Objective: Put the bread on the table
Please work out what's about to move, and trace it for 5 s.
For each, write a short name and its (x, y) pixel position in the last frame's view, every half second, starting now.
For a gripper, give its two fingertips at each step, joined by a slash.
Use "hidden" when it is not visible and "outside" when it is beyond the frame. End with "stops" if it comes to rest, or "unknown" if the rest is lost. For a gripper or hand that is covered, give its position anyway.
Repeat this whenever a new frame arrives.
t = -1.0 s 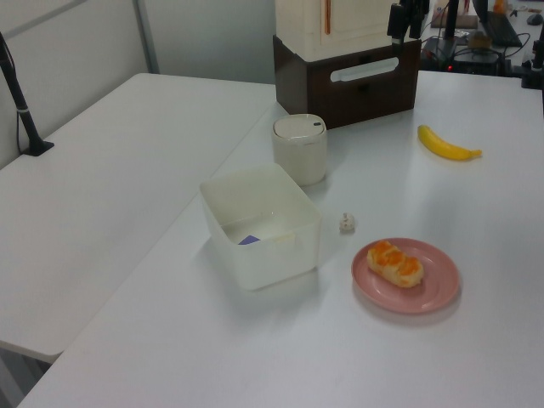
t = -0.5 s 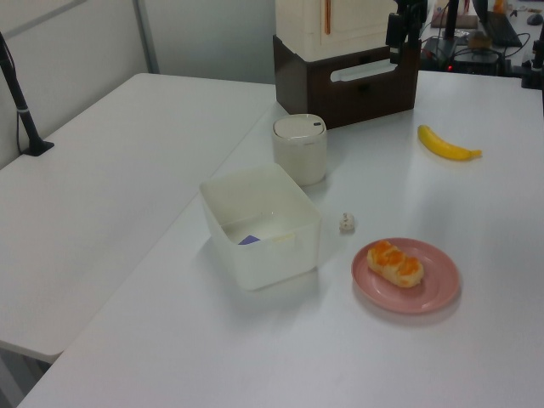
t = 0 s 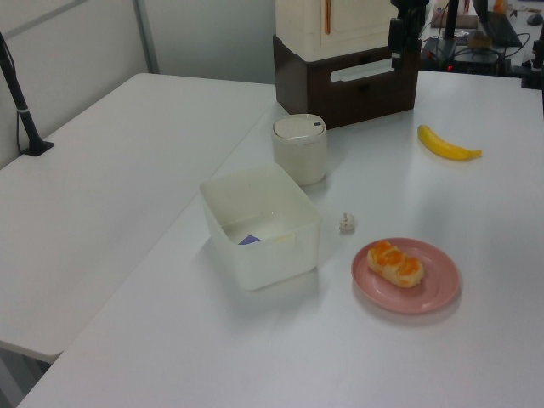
golden bread roll: (395, 263) (395, 263) (395, 263) (395, 263) (395, 263) (395, 263) (393, 263) (389, 257) (395, 229) (394, 191) (410, 197)
gripper: (412, 55)/(398, 71) (417, 114)/(417, 141) (407, 147)/(392, 173) (412, 198)/(390, 226) (407, 227)/(383, 255) (407, 246)/(385, 276) (405, 253)/(387, 280) (388, 254)/(384, 261) (396, 223)/(395, 227) (396, 189)/(396, 193) (411, 195)/(411, 199)

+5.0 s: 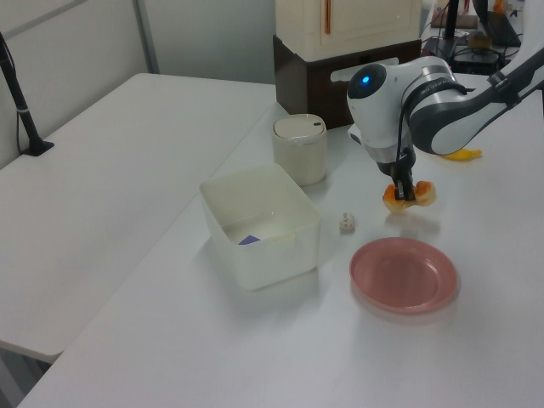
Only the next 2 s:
golden bread roll: (409, 196) (420, 209) stops
gripper: (411, 195)/(411, 199) (405, 161)/(404, 187) (404, 73)/(393, 94) (417, 43)/(402, 57) (408, 53)/(389, 66)

